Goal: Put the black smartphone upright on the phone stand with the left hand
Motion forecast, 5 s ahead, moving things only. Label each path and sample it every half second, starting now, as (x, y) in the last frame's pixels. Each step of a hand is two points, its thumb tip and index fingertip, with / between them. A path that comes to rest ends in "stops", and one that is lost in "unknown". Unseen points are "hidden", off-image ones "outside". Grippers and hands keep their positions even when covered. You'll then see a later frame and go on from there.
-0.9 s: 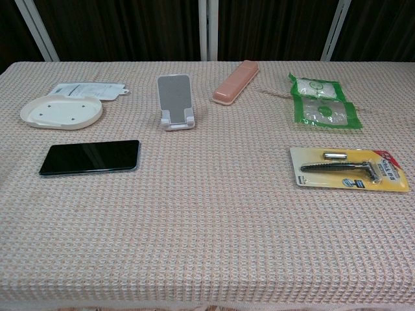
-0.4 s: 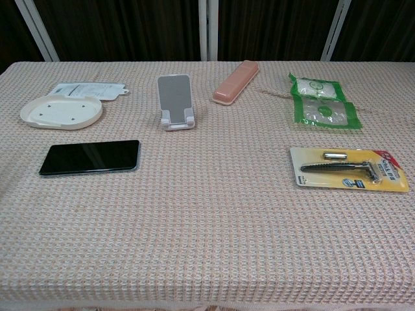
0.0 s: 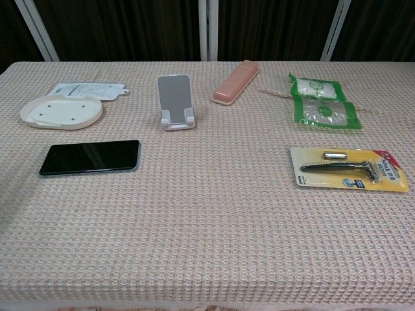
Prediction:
black smartphone: (91, 157) (91, 157) (91, 157) (91, 157) (91, 157) (91, 157) (91, 158) (85, 154) (80, 149) (87, 125) (108, 74)
left robot hand: outside (49, 157)/(57, 102) (73, 175)/(82, 117) (85, 183)/(94, 131) (87, 182)/(97, 140) (84, 176)/(94, 139) (79, 177)/(95, 141) (73, 173)/(91, 137) (67, 168)/(86, 132) (70, 140)/(95, 107) (81, 80)/(120, 57)

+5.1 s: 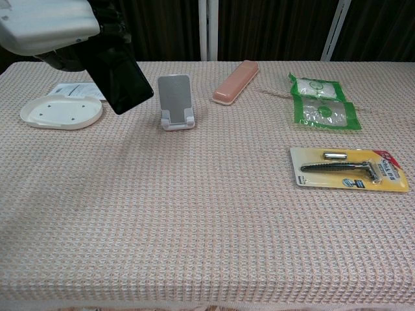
black smartphone: (112, 64) (156, 60) (168, 69) (170, 70) (172, 76) (170, 80) (172, 80) stops
left robot hand: (83, 67)/(124, 47) (128, 58)/(178, 51) (144, 67)/(193, 64) (147, 69)/(195, 65) (149, 77)/(197, 70) (148, 80)/(196, 73) (148, 81)/(213, 74) (145, 83)/(214, 71) (137, 80)/(211, 66) (75, 60)/(97, 0) outside

